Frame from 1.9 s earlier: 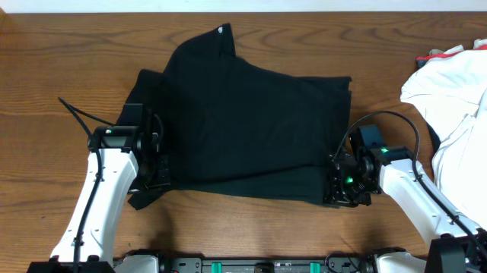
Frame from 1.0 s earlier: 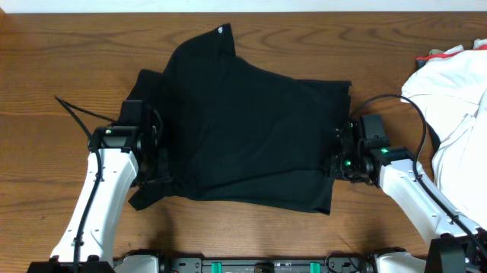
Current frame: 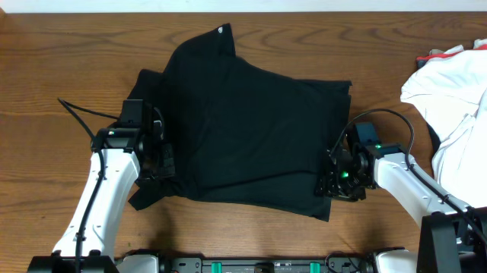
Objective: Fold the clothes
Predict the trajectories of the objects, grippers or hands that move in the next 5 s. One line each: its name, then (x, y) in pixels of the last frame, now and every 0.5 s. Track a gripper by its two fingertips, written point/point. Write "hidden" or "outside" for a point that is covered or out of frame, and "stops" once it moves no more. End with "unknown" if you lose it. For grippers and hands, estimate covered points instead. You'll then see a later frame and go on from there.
robot's left gripper: (156, 170)/(171, 167) (156, 167)/(171, 165) (157, 166)/(171, 164) (157, 166)/(171, 164) (157, 166)/(171, 163) (159, 165)/(168, 164) (155, 146)/(171, 144) (163, 134)/(173, 134) (152, 135)/(161, 134) (140, 137)/(151, 135) (131, 96)/(149, 93)
robot's right gripper: (316, 193)/(328, 195) (303, 201)/(307, 202) (313, 208)/(318, 210) (295, 197)/(300, 199) (320, 210)/(334, 212) (328, 186)/(335, 188) (343, 154)/(353, 158) (338, 128)/(341, 130) (332, 125)/(333, 126) (339, 123)/(342, 124) (322, 101)/(329, 102)

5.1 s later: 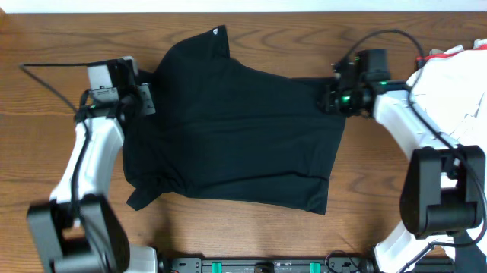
black T-shirt: (228, 131) (228, 131) (218, 130) (232, 128) (232, 128) (232, 118) (236, 118) (235, 117) (233, 113) (233, 107) (233, 107)
robot's left gripper: (136, 98)/(154, 95) (140, 112)/(156, 109) (113, 116)/(134, 110) (102, 98)/(133, 91) (120, 114)/(152, 110) (125, 119)/(156, 114) (145, 128)/(163, 126) (147, 119)/(164, 118) (143, 111)/(161, 111) (143, 102)/(161, 101) (131, 71)/(159, 70)
robot's right gripper: (314, 104)/(321, 105) (306, 113)/(312, 114) (310, 110)/(319, 111) (320, 98)/(325, 98) (320, 95)/(321, 95) (318, 71)/(322, 73) (324, 76)/(332, 81) (318, 102)/(321, 103) (314, 115)/(314, 115) (322, 99)/(322, 99) (324, 87)/(335, 90)

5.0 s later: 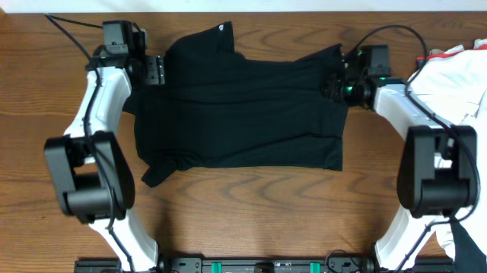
robot's left gripper: (131, 71)/(159, 70) (152, 119)/(172, 118) (126, 136)/(149, 132) (138, 170)/(167, 158) (145, 179)/(172, 167) (137, 180)/(164, 170) (149, 179)/(155, 177) (141, 172)/(142, 172) (131, 180)/(132, 179) stops
robot's right gripper: (324, 87)/(335, 90) (318, 111)/(330, 114) (327, 124)/(344, 126) (320, 147)/(345, 152) (319, 162)/(343, 168) (319, 162)/(343, 168) (319, 163)/(343, 169) (321, 164)/(343, 170) (328, 182)/(345, 188) (318, 174)/(331, 180) (325, 184)/(325, 184)

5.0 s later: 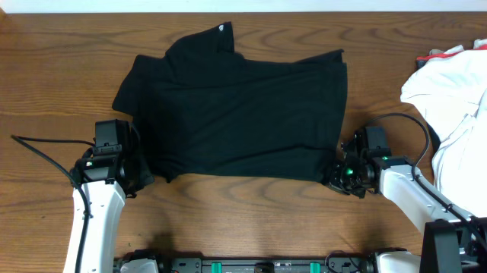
black T-shirt: (231, 113) (236, 121) (235, 119) (236, 115) (237, 110) stops
robot's left gripper: (131, 181)/(132, 180) (125, 183)/(126, 183) (122, 175)/(123, 175) (122, 144)/(123, 143) (128, 126)/(129, 126) (128, 117)/(130, 117) (111, 138)/(144, 131) (115, 174)/(147, 160) (117, 181)/(148, 166) stops
robot's right gripper: (325, 184)/(325, 184) (346, 194)/(346, 194) (337, 172)/(337, 172) (332, 151)/(332, 151) (332, 141)/(332, 141) (335, 133)/(336, 133) (329, 139)/(346, 146) (325, 150)/(344, 156) (321, 156)/(340, 161) (320, 155)/(337, 160) (321, 152)/(330, 157)

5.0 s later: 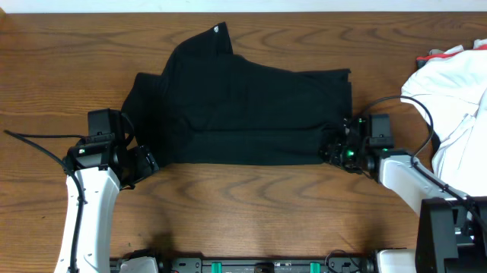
robot's left gripper: (117, 181)/(148, 166) (117, 181)/(148, 166) (117, 181)/(148, 166) (118, 166)/(149, 153) (121, 152)/(152, 142) (125, 128)/(148, 124) (142, 124)/(148, 123) (148, 123)/(149, 123) (142, 101)/(142, 101) (137, 102)/(152, 103) (153, 107)/(176, 109)
robot's right gripper: (321, 152)/(330, 157) (335, 160)/(342, 163) (330, 157)/(343, 164) stops

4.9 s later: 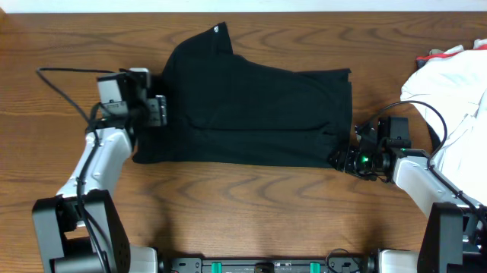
robot's left gripper: (140, 103)/(166, 104) (173, 122)/(190, 124) (179, 119)/(188, 120) (189, 115)/(190, 115) (202, 112)/(203, 112) (171, 107)/(204, 114) (150, 116)/(172, 116) (161, 110)/(162, 110) (157, 100)/(157, 100) (133, 102)/(167, 105) (118, 144)/(145, 137)

